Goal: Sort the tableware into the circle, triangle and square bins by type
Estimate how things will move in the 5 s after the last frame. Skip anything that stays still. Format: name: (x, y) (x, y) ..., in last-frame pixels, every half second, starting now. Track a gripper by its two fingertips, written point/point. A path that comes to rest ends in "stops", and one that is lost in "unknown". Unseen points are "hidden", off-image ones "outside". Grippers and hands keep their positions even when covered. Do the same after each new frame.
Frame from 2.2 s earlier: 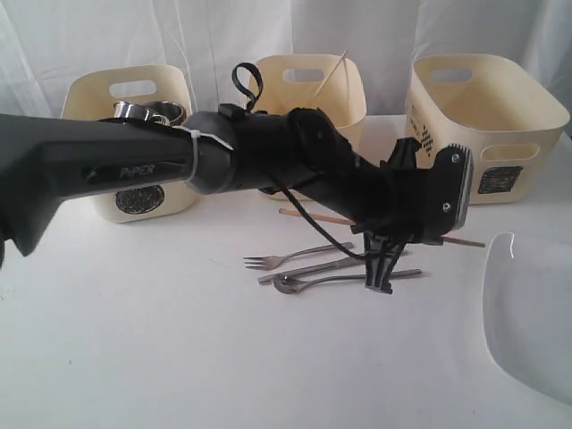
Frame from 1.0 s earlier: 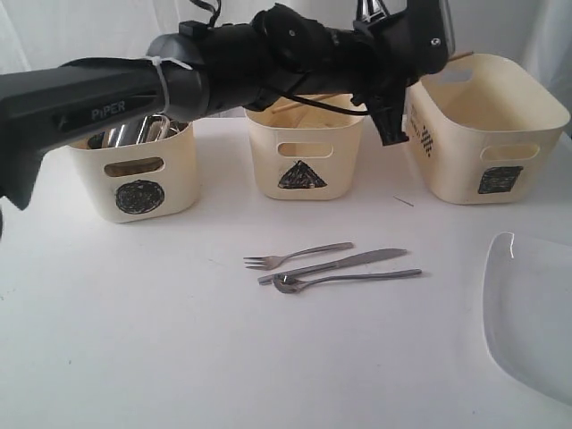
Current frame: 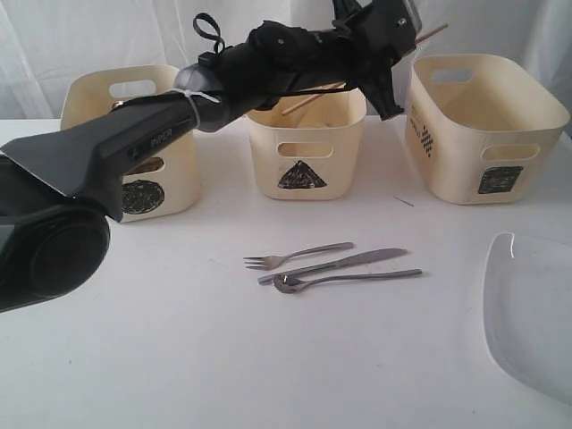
wooden chopstick: (365, 70) (351, 61) (337, 117) (315, 136) (310, 138) hidden hidden hidden hidden hidden hidden
black gripper: (408, 51)/(405, 45) (395, 35)/(392, 30) (405, 44)/(394, 24) (417, 57)/(407, 36) (397, 118)/(401, 105) (376, 189)/(385, 177) (359, 259)/(365, 242) (360, 283)/(366, 265) (362, 292)/(368, 271) (356, 294)/(361, 274) (352, 291)/(357, 277)

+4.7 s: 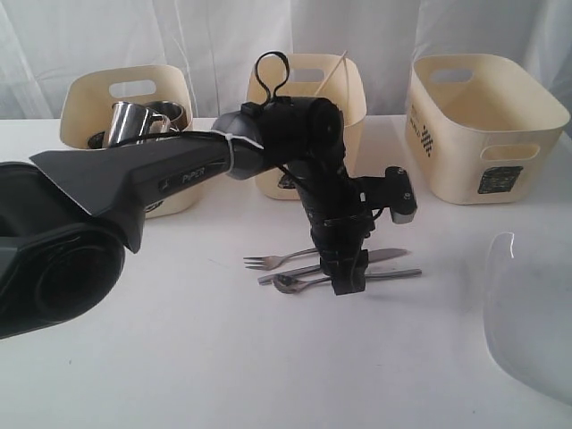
wooden chopstick: hidden hidden hidden hidden (310, 138) (310, 138) (310, 138) (311, 139) (314, 145) hidden (316, 147)
metal spoon: (344, 279) (345, 281) (361, 229) (387, 140) (393, 86) (374, 83) (356, 81) hidden hidden hidden hidden
black gripper: (353, 292)/(359, 274) (352, 290)/(356, 279) (367, 235)/(368, 227) (392, 144)/(391, 137) (398, 89)/(395, 82) (379, 87)/(376, 80) (361, 85)/(359, 78) (357, 97)/(351, 83) (372, 154)/(373, 133) (363, 214)/(373, 196) (341, 245)/(351, 231)

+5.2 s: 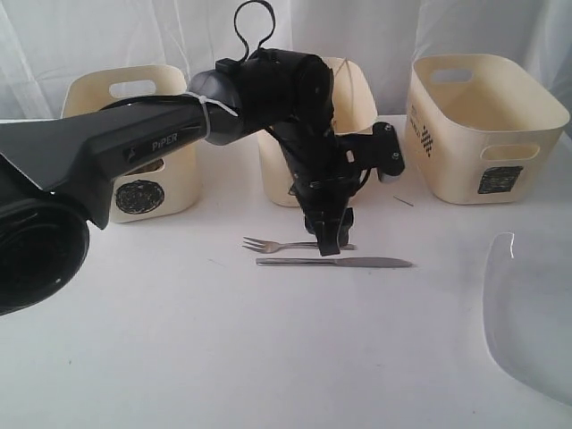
metal table knife: (335, 262) (335, 262) (335, 262) (335, 262) (335, 262) (335, 262) (335, 262) (333, 270) (329, 281) (326, 286) (352, 229)
black gripper: (333, 253)/(343, 240) (323, 255)/(333, 243) (324, 274)/(331, 256) (321, 287)/(327, 262) (319, 281)/(326, 262) (316, 276)/(324, 261) (318, 285)/(324, 264) (316, 285)/(320, 270) (313, 287)/(316, 279) (311, 292)/(315, 284) (334, 238)/(337, 230)

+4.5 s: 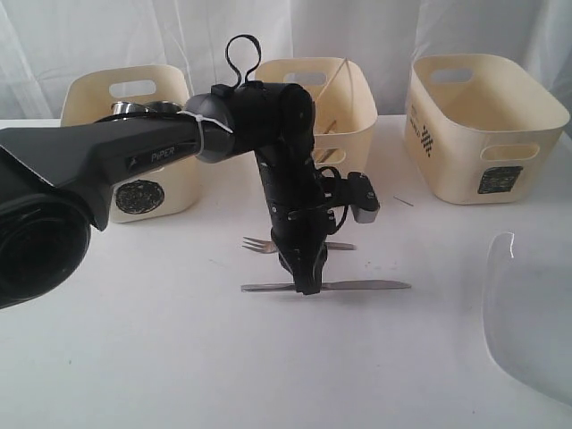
metal table knife: (326, 286) (352, 229) (379, 172) (405, 115) (389, 80) (364, 81) (336, 147) stops
black gripper: (311, 292)/(315, 284) (334, 238)/(337, 230) (357, 184)/(359, 176) (380, 131)/(381, 122) (366, 97)/(365, 88) (343, 97)/(342, 88) (342, 118)/(336, 98) (320, 191)/(331, 182) (313, 244)/(321, 235) (303, 254)/(312, 243) (301, 258)/(309, 246)

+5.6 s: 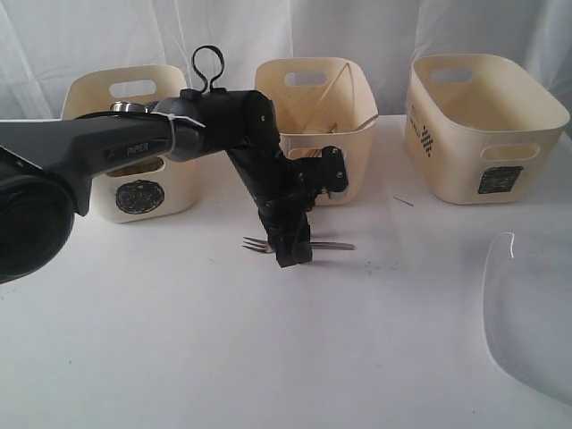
metal fork: (298, 246) (305, 250) (362, 181) (394, 112) (369, 92) (350, 89) (343, 96) (340, 123) hidden hidden hidden
black gripper: (299, 263)/(306, 248) (307, 255)/(312, 246) (363, 186)/(367, 177) (397, 117)/(398, 108) (374, 96)/(373, 87) (356, 93)/(354, 85) (349, 100)/(347, 91) (350, 108)/(346, 92) (350, 128)/(344, 108) (360, 151)/(365, 137) outside

